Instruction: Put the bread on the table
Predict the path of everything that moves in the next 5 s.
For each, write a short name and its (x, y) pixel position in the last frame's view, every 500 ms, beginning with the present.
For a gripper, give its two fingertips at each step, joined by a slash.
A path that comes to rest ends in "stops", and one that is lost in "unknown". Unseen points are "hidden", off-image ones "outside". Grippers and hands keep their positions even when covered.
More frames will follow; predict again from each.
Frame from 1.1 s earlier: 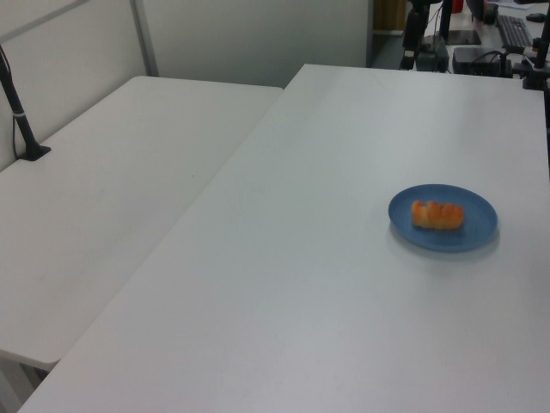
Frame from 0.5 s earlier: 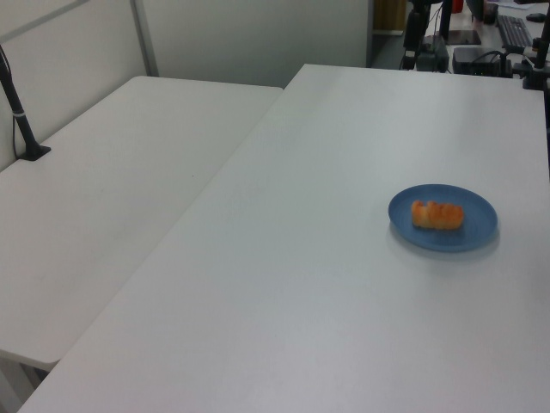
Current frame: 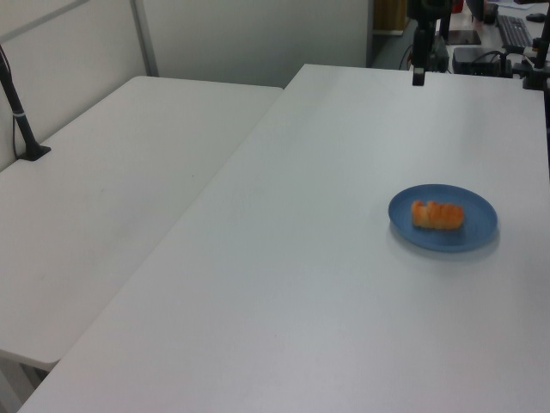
golden bread roll: (437, 215) (437, 215) (437, 215) (437, 215) (437, 215) (438, 212) (435, 199) (395, 159) (326, 192) (277, 266) (257, 300)
gripper: (423, 72)/(418, 85) (450, 101)/(456, 116) (468, 145)/(474, 161) (460, 188)/(466, 206) (439, 198)/(443, 218) (441, 214)/(443, 224) (443, 203)/(444, 209) (402, 148)/(403, 153) (327, 194)/(326, 201) (276, 271)/(273, 281) (263, 297)/(259, 309)

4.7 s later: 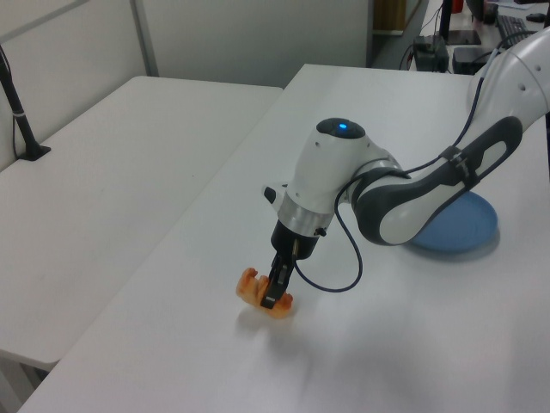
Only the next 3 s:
golden bread roll: (264, 293) (252, 305) stops
gripper: (269, 292)/(267, 303) (261, 293)/(256, 312) (258, 241)/(247, 265) (349, 126)/(333, 144) (432, 52)/(409, 64) (415, 82)/(400, 97) (403, 66)/(391, 80)

